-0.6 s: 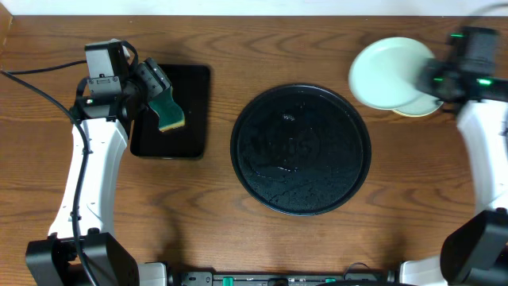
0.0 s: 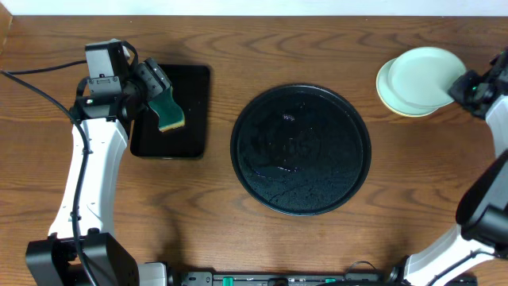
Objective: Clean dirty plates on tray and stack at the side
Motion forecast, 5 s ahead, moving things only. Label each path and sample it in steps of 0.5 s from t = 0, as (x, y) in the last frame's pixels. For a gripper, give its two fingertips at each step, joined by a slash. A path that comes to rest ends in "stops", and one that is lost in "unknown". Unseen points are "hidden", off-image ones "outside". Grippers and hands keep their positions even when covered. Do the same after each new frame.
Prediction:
pale green plate: (427, 77) (421, 80) (415, 82) (410, 84) stops
robot's left gripper: (135, 89)/(161, 71) (135, 89)/(161, 71) (133, 90)/(163, 70) (133, 90)/(163, 70) (133, 90)/(163, 70) (133, 90)/(163, 70) (133, 90)/(163, 70) (133, 90)/(163, 70) (133, 90)/(163, 70) (133, 90)/(163, 70) (134, 100)/(164, 80)
robot's right gripper: (462, 91)/(463, 92) (425, 91)/(449, 116) (395, 99)/(430, 117) (309, 149)/(345, 143) (313, 149)/(350, 137) (329, 157)/(367, 144) (352, 164)/(392, 156) (363, 167)/(406, 161) (365, 166)/(409, 160) stops

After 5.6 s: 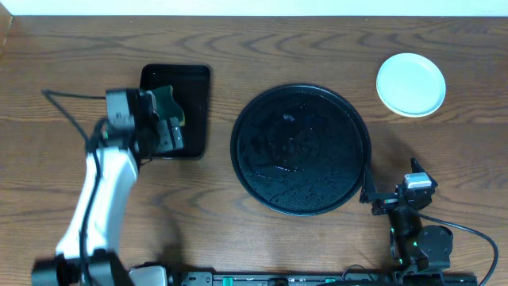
robot's left gripper: (143, 137)/(178, 131) (149, 159)/(184, 156) (153, 165)/(190, 167) (150, 165)/(188, 167) (135, 166)/(173, 160) stops

